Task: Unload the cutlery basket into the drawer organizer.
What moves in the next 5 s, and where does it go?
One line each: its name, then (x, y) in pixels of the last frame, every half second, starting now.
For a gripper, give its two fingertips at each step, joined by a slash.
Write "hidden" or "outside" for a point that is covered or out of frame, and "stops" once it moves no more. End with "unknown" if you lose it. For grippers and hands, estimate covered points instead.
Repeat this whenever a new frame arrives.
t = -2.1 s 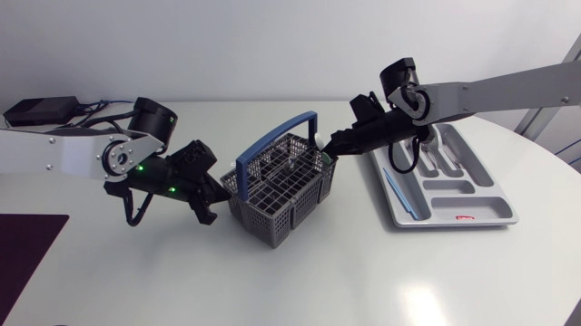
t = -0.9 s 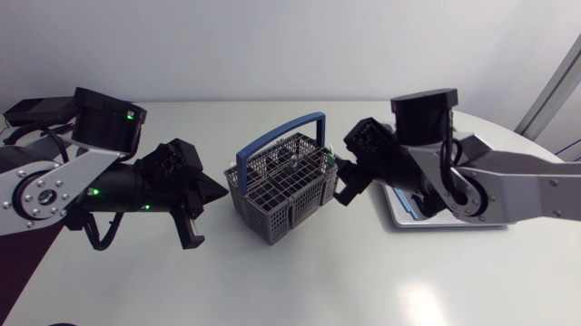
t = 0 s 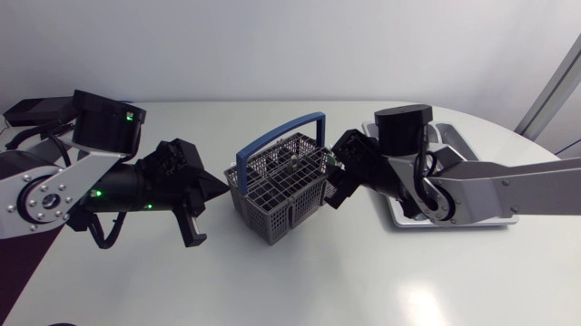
green plastic spoon: (328, 167) hidden hidden (336, 152) (352, 128) (343, 150) (324, 173) (322, 167) (320, 172) (320, 156) (320, 135)
robot's left gripper: (229, 196)/(231, 202) (230, 198)/(232, 204) (230, 198)/(233, 204) (230, 199)/(233, 205) (241, 203)/(243, 210) (277, 193)/(279, 203) (302, 195)/(303, 208) (309, 207)/(310, 224) (311, 210)/(311, 219) (306, 211)/(306, 216) (303, 167)/(306, 172)
robot's right gripper: (327, 168)/(339, 154) (328, 155)/(332, 151) (332, 142)/(332, 142) (335, 125)/(335, 125) (354, 98)/(354, 98) (349, 115)/(349, 115) (329, 133)/(329, 133) (330, 122)/(330, 122) (332, 123)/(332, 123) (333, 124)/(338, 119) (335, 124)/(361, 110)

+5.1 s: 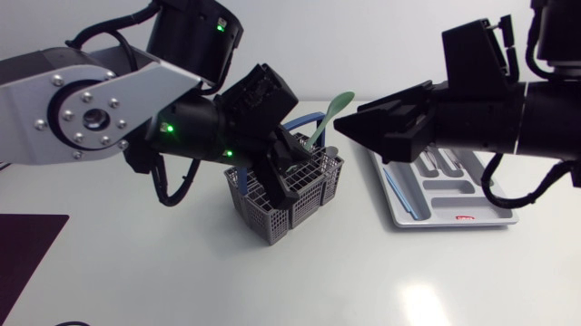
green plastic spoon: (320, 130) (325, 114) (324, 106) (320, 104) (316, 102) (317, 101) (366, 121) (446, 145) (447, 169) (449, 193) (451, 208)
robot's left gripper: (307, 165)/(310, 170) (309, 140)/(313, 145) (310, 143)/(314, 148) (306, 137)/(311, 142) (308, 138)/(312, 143) (301, 132)/(319, 150) (277, 112)/(304, 136) (271, 118)/(299, 145) (270, 133)/(296, 162) (267, 148)/(290, 181) (274, 155)/(294, 191)
robot's right gripper: (331, 125)/(357, 113) (320, 119)/(343, 115) (315, 100)/(333, 100) (305, 103)/(320, 104) (307, 99)/(310, 99) (310, 97)/(311, 98) (358, 116)/(360, 116) (438, 144)/(439, 143) (462, 182)/(462, 180) (455, 210)/(455, 208) (454, 215)/(454, 212)

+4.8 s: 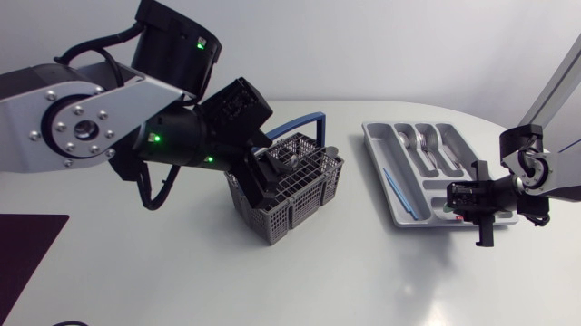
gray cutlery basket with blue handle: (283, 182) (283, 182) (283, 182) (283, 182) (283, 182) (283, 182) (281, 183) (279, 186) (277, 189) (274, 192) (271, 194)
green plastic spoon: (449, 207) (453, 209) (457, 212) (461, 214) hidden hidden hidden (461, 214) (461, 214) hidden hidden
robot's left gripper: (271, 151)/(292, 186) (276, 161)/(295, 197) (308, 160)/(322, 202) (331, 151)/(333, 191) (336, 143)/(336, 176) (335, 151)/(335, 165) (333, 152)/(333, 157) (333, 141)/(333, 146) (333, 131)/(334, 137) (334, 141)/(335, 147) (333, 144)/(334, 151)
robot's right gripper: (454, 214)/(454, 212) (458, 217)/(458, 196) (450, 176)/(463, 141) (421, 195)/(436, 160) (402, 205)/(419, 168) (397, 211)/(415, 172) (399, 209)/(418, 169) (396, 212)/(417, 171) (386, 198)/(413, 159) (379, 198)/(406, 161) (375, 205)/(401, 168)

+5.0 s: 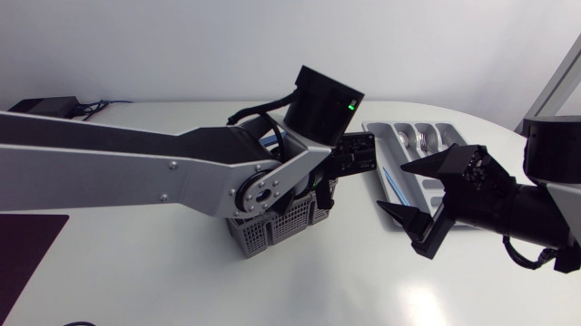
gray plastic spoon: hidden hidden hidden (322, 181) (322, 182) (321, 184) (326, 178) (331, 170) (337, 161) (332, 161) (330, 160)
robot's left gripper: (333, 144)/(334, 151) (330, 145)/(331, 161) (313, 129)/(319, 177) (286, 157)/(296, 207) (279, 182)/(288, 230) (277, 182)/(287, 230) (278, 183)/(289, 231) (283, 189)/(293, 236) (297, 181)/(307, 229) (308, 176)/(317, 221) (313, 190)/(317, 214)
robot's right gripper: (375, 205)/(401, 168) (372, 210)/(397, 173) (365, 213)/(389, 178) (329, 189)/(350, 161) (318, 180)/(330, 164) (323, 172)/(324, 171) (325, 157)/(326, 157) (327, 147)/(327, 147) (346, 141)/(346, 141) (348, 132)/(348, 132) (347, 130)/(347, 130)

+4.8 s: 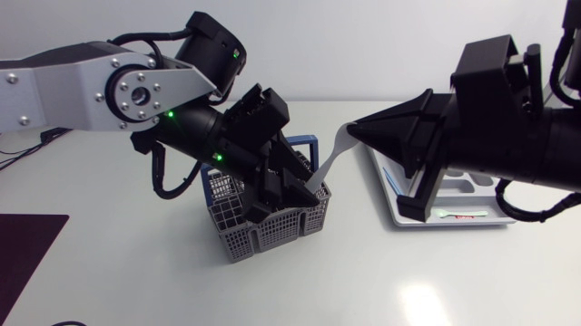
gray plastic spoon: (330, 160) (330, 159) (328, 130) (330, 105) (333, 99) (331, 100) (330, 101) (335, 104) (382, 119) (437, 165) (465, 191)
robot's left gripper: (311, 186)/(318, 221) (315, 197)/(317, 206) (310, 196)/(311, 201) (313, 143)/(316, 147) (317, 144)/(320, 149) (317, 142)/(320, 146) (318, 143)/(321, 147) (307, 130)/(330, 158) (286, 111)/(317, 146) (274, 130)/(299, 172) (267, 145)/(284, 190)
robot's right gripper: (347, 130)/(347, 130) (347, 130)/(347, 130) (348, 126)/(364, 107) (335, 116)/(361, 100) (318, 106)/(341, 100) (315, 108)/(328, 104) (318, 107)/(320, 107) (320, 109)/(321, 109) (374, 124)/(375, 124) (436, 168)/(437, 167) (464, 193)/(464, 193)

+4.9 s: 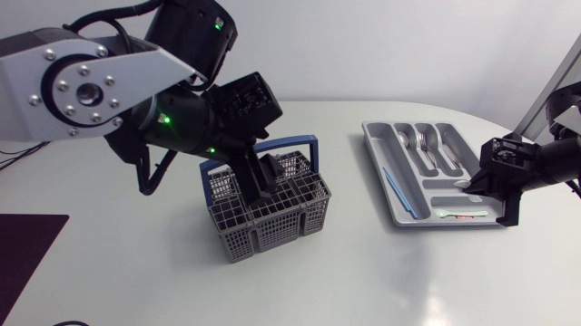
gray cutlery basket with blue handle: (266, 199) (266, 199) (266, 199) (266, 199) (266, 199) (266, 199) (266, 199) (268, 198) (271, 197) (277, 195) (283, 193)
gray plastic spoon: (466, 189) (463, 198) (461, 206) (459, 213) hidden hidden (459, 213) stops
robot's left gripper: (266, 143)/(285, 187) (265, 151)/(281, 197) (265, 158)/(279, 204) (273, 167)/(277, 219) (283, 173)/(269, 223) (287, 172)/(269, 210) (285, 185)/(268, 207) (284, 182)/(266, 201) (287, 173)/(269, 192) (285, 163)/(268, 184) (284, 150)/(268, 173)
robot's right gripper: (462, 194)/(462, 193) (460, 213)/(460, 212) (454, 204)/(451, 186) (448, 193)/(454, 160) (420, 235)/(427, 197) (406, 249)/(414, 209) (397, 259)/(405, 217) (395, 265)/(402, 222) (395, 268)/(402, 225) (391, 274)/(398, 229) (388, 276)/(395, 231)

